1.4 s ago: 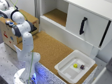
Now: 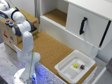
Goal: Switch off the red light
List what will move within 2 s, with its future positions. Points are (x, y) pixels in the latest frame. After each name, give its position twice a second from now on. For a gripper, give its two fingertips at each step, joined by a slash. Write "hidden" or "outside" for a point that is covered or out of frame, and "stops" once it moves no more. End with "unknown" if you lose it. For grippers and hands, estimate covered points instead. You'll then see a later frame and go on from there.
gripper: (7, 18)/(7, 18) (7, 15)/(7, 15) (8, 13)/(7, 13) (10, 11)/(6, 15) (15, 11)/(10, 15)

